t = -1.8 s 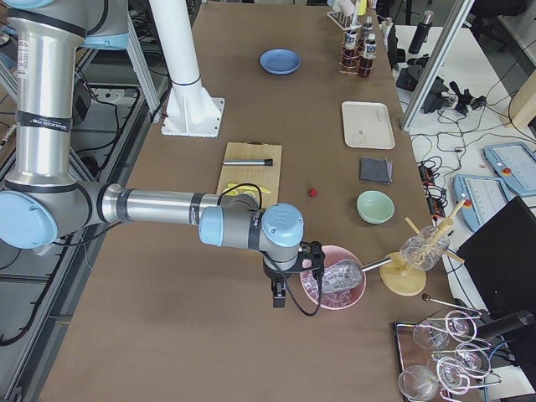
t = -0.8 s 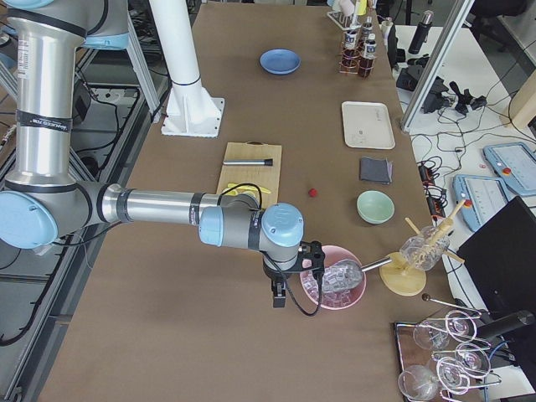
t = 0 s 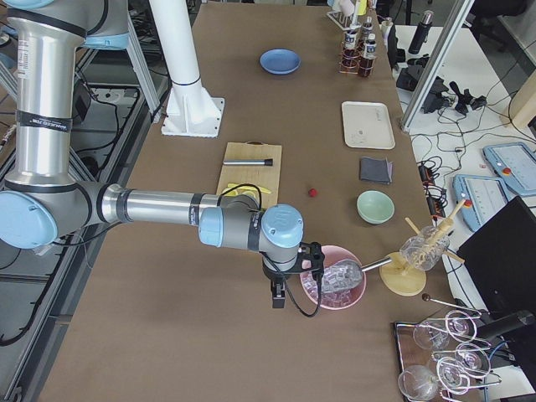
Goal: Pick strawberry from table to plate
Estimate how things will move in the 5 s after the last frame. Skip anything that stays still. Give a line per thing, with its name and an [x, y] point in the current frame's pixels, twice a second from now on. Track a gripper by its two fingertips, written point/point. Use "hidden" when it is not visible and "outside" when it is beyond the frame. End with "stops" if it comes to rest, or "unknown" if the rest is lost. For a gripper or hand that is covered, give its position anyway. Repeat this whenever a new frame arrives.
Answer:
blue plate: [280, 61] [280, 61] [280, 61] [280, 61] [280, 61] [280, 61] [280, 61] [280, 61] [290, 73] [300, 85] [297, 101]
robot's left gripper: outside [318, 1]/[310, 6] [314, 22]/[308, 28] [304, 38]/[299, 42] [296, 46]/[291, 50] [291, 49]/[286, 53] [288, 53]/[284, 56] [286, 56]/[286, 56] [293, 60]/[293, 60] [304, 78]/[303, 79] [299, 102]/[298, 102]
robot's right gripper: [276, 270]/[277, 301] [278, 267]/[280, 297] [286, 258]/[289, 288] [292, 248]/[293, 277] [291, 247]/[293, 276] [291, 248]/[292, 276] [291, 248]/[292, 276] [291, 248]/[292, 276] [291, 247]/[293, 276] stops

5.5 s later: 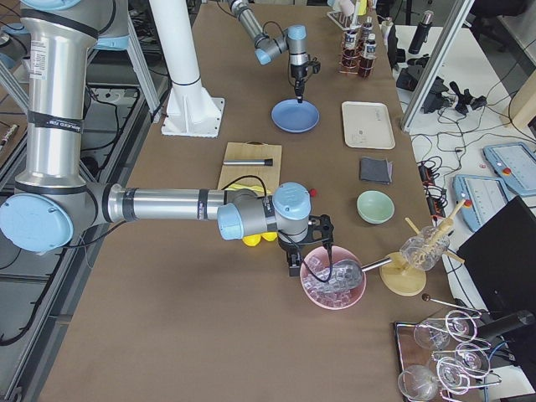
red strawberry: [312, 193] [312, 193] [312, 193] [312, 193] [312, 193] [312, 193] [312, 192] [311, 188] [308, 174] [303, 148] [299, 122]
robot's left gripper: [300, 105]/[299, 106] [313, 76]/[310, 81] [321, 36]/[315, 41] [313, 5]/[307, 10] outside/[302, 2] outside/[299, 3] outside/[299, 3] outside/[299, 3] outside/[295, 3] stops
robot's right gripper: [292, 242]/[294, 270] [303, 225]/[303, 251] [314, 195]/[312, 217] [316, 172]/[313, 191] [315, 171]/[313, 189] [316, 182]/[314, 199] [316, 185]/[314, 201] [314, 189]/[313, 196] [317, 172]/[316, 178] [315, 139]/[312, 144] [302, 118]/[301, 123]

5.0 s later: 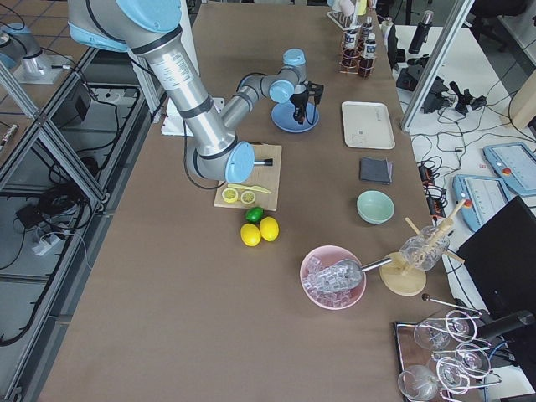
robot's right gripper: [302, 117]/[300, 122] [301, 112]/[299, 117] [298, 116]/[297, 120] [298, 118]/[297, 122] [303, 112]/[299, 124] [319, 121]/[316, 133] [334, 161]/[339, 176] [330, 210]/[341, 230] [309, 261]/[318, 287] [286, 289]/[289, 319] [283, 292]/[285, 322]

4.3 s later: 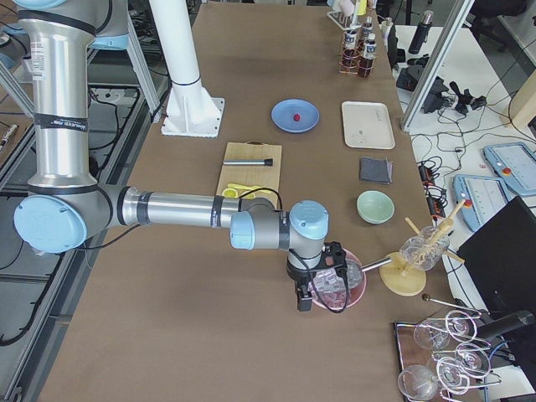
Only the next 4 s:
robot's right gripper: [290, 285]/[294, 315] [284, 291]/[286, 322] [283, 292]/[285, 322] [283, 291]/[285, 322] [283, 291]/[285, 322] [283, 291]/[285, 322] [281, 294]/[283, 325] stops

